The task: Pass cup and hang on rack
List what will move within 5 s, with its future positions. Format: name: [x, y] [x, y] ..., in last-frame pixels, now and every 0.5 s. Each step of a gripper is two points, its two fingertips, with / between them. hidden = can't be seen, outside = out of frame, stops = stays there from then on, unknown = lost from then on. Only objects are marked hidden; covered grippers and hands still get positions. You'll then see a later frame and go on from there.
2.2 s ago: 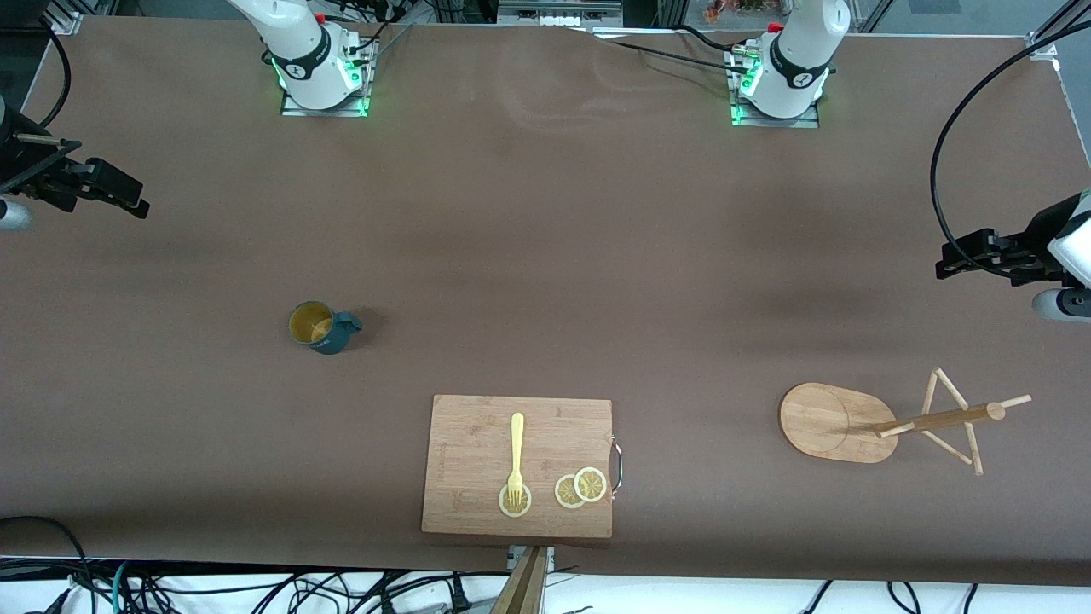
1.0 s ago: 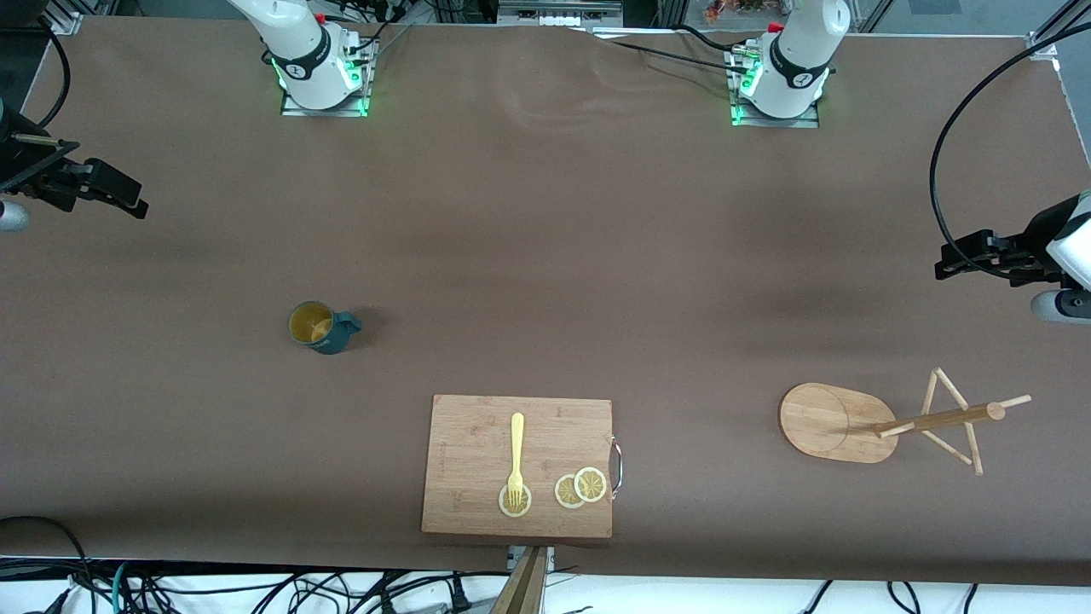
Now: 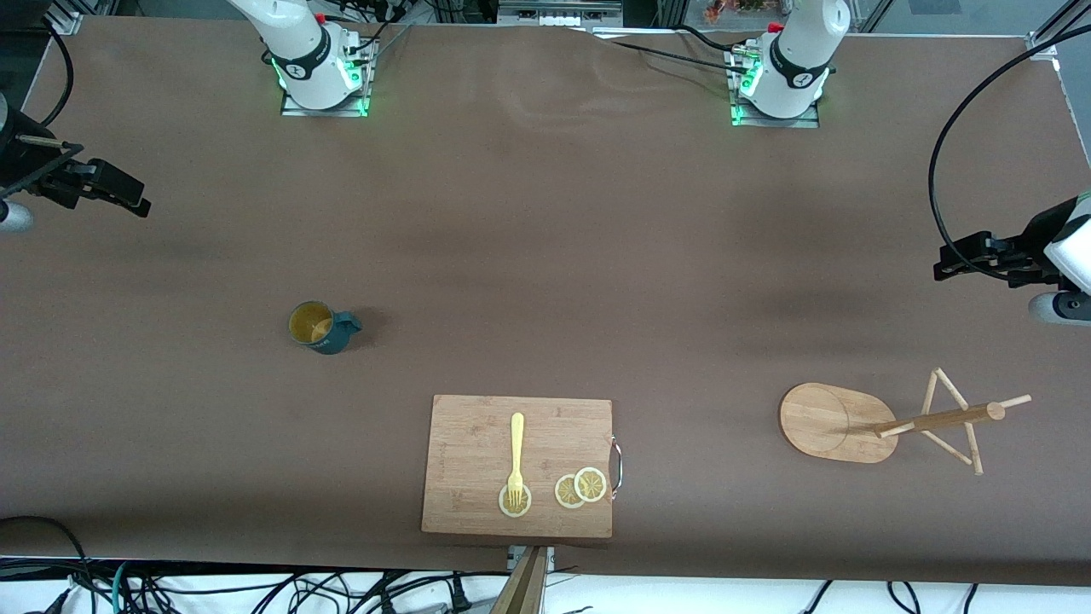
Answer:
teal mug with yellow interior: [322, 327] [322, 327] [322, 327] [322, 327] [323, 328] [344, 326] [416, 305] [488, 285] [527, 285] [562, 288] [588, 290]
robot's left gripper: [938, 273]/[1006, 279] [937, 273]/[1006, 279] [940, 274]/[1008, 280] [939, 275]/[1008, 281] [940, 278]/[1008, 284] [940, 281]/[1009, 287] [941, 281]/[1009, 287] [941, 282]/[1009, 288] [929, 281]/[997, 289] [903, 277]/[970, 288] [846, 245]/[902, 259]
robot's right gripper: [79, 203]/[144, 211] [151, 264]/[215, 261] [247, 327]/[297, 320] [270, 326]/[310, 321] [293, 333]/[303, 331] [293, 336]/[295, 336] [324, 324]/[327, 323] [450, 291]/[453, 291] [542, 284]/[545, 284] [564, 293]/[567, 293] [551, 292]/[582, 294]

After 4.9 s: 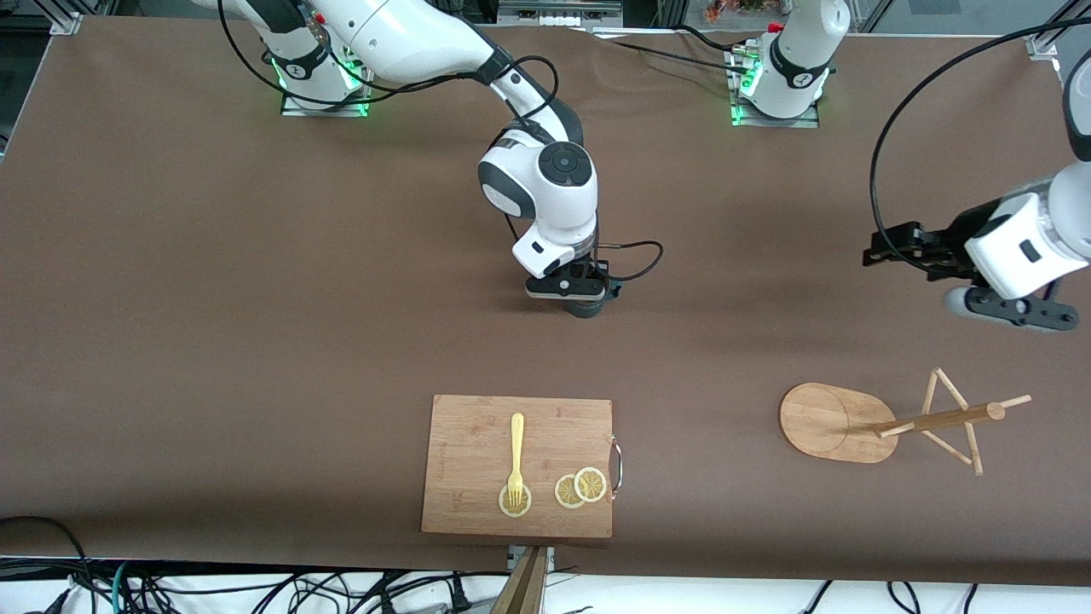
robot's left gripper: [864, 257]/[923, 270] [803, 221]/[850, 250] [749, 229]/[775, 277] [685, 231]/[695, 281] [669, 236]/[679, 283] [643, 244]/[656, 287] [632, 251]/[645, 292] [614, 266]/[627, 306] [607, 266]/[618, 306] [601, 268]/[609, 301] [603, 283]/[605, 292]
robot's right gripper: [558, 292]/[580, 293] [504, 282]/[556, 285] [358, 260]/[421, 257] [174, 247]/[241, 236] [92, 217]/[161, 206] [95, 209]/[159, 202] [82, 212]/[146, 206] [83, 217]/[146, 212] [63, 217]/[130, 212] stops

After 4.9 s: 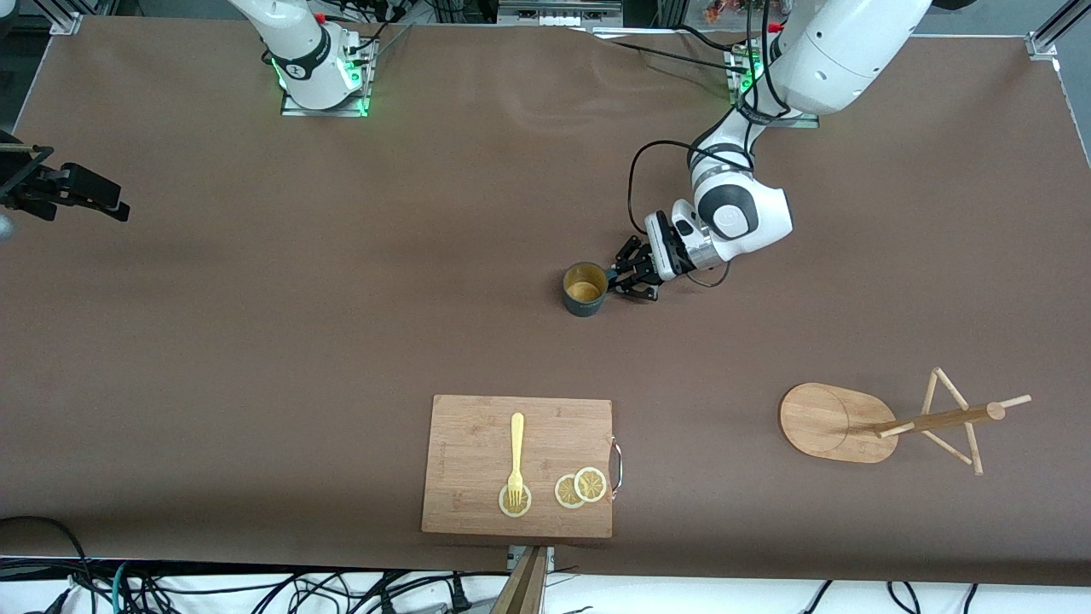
teal mug with yellow interior: [586, 288] [597, 303] [608, 317] [657, 313] [717, 304] [802, 291] [867, 302] [897, 324] [908, 345] [925, 366] [928, 375]
robot's left gripper: [601, 281]/[604, 291] [604, 291]/[608, 300] [607, 290]/[613, 298] [627, 288]/[631, 293] [710, 269]/[711, 274] [804, 249]/[801, 253] [894, 261]/[887, 264] [907, 287]/[899, 289] [918, 308]/[909, 310] [941, 329]/[929, 331] [937, 339]/[924, 340]

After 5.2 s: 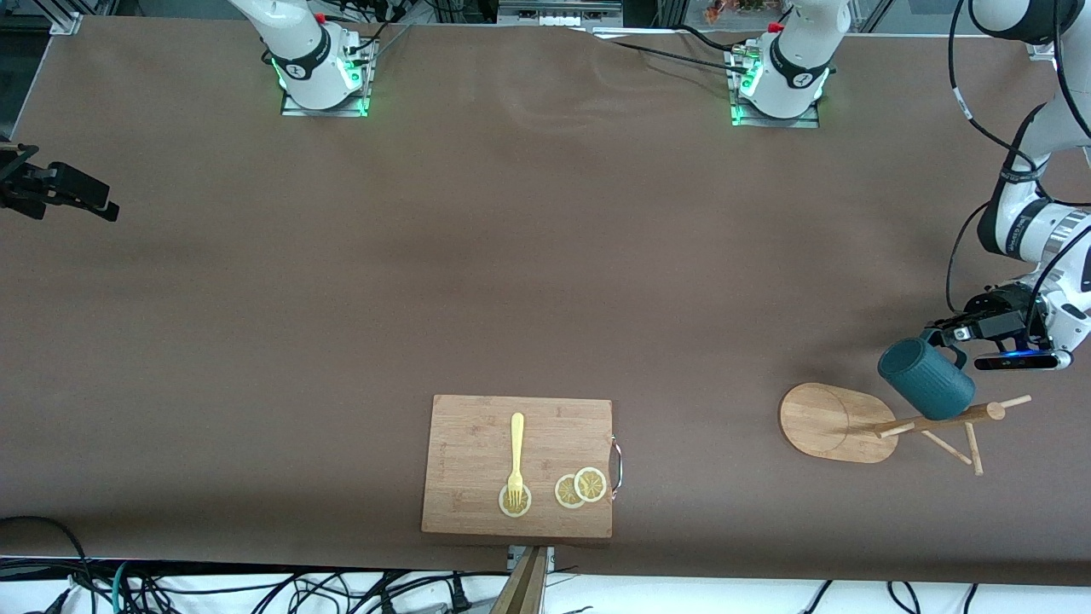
robot's left gripper: [939, 340]/[927, 341] [946, 344]/[934, 345] [947, 346]/[934, 346] [968, 341]/[918, 345] [945, 317]/[904, 322] [945, 273]/[920, 282] [932, 238]/[932, 258] [902, 241]/[933, 264] [925, 256]/[980, 282] [954, 211]/[1027, 235] [931, 191]/[1000, 195]

